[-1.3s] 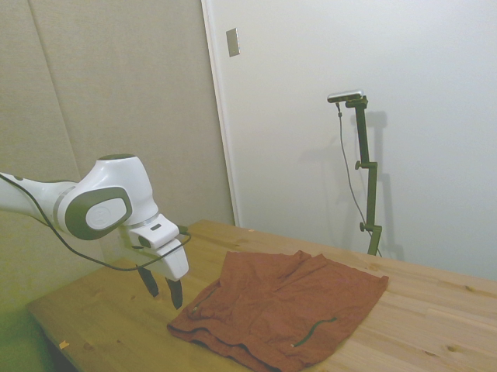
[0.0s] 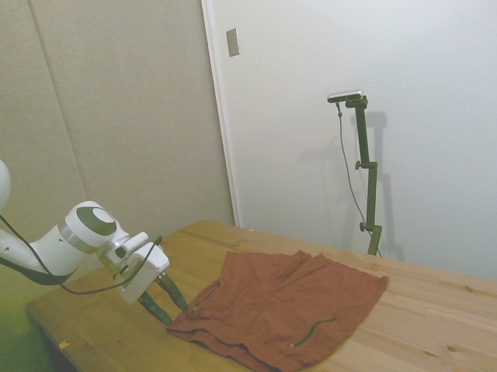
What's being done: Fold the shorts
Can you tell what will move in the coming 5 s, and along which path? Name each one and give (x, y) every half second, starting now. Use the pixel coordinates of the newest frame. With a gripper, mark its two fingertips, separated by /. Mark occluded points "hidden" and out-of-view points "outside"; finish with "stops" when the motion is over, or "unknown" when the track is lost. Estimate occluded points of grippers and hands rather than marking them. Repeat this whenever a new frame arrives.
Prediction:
rust-red shorts: (281, 306) (281, 306) (282, 306) (282, 306) (282, 306) (283, 305) (288, 307) (293, 311) (296, 312) stops
gripper: (184, 308)/(170, 320) (184, 312)/(170, 324) (195, 313)/(181, 325) (190, 316)/(183, 322) (187, 316)/(185, 318) (195, 289)/(195, 289) (225, 267)/(225, 267) (240, 300)/(240, 300) (285, 360)/(285, 360) (285, 350)/(281, 345) (255, 303)/(240, 294)

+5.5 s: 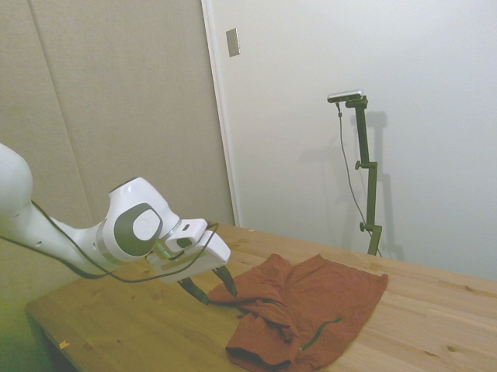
rust-red shorts: (299, 312) (299, 312) (299, 312) (300, 312) (301, 312) (301, 312) (303, 311) (305, 311) (309, 310) (311, 312) (318, 312)
gripper: (231, 295)/(213, 299) (219, 280)/(199, 298) (221, 290)/(201, 306) (238, 285)/(218, 300) (246, 283)/(227, 295) (242, 289)/(232, 295) (241, 294)/(239, 295) (260, 278)/(260, 278) (294, 250)/(294, 250) (337, 248)/(337, 248) (354, 247)/(354, 247)

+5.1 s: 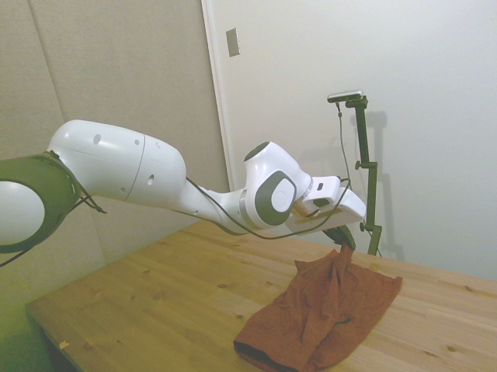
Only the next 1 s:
gripper: (353, 247)/(353, 247) (382, 243)/(377, 243) (358, 251)/(342, 245)

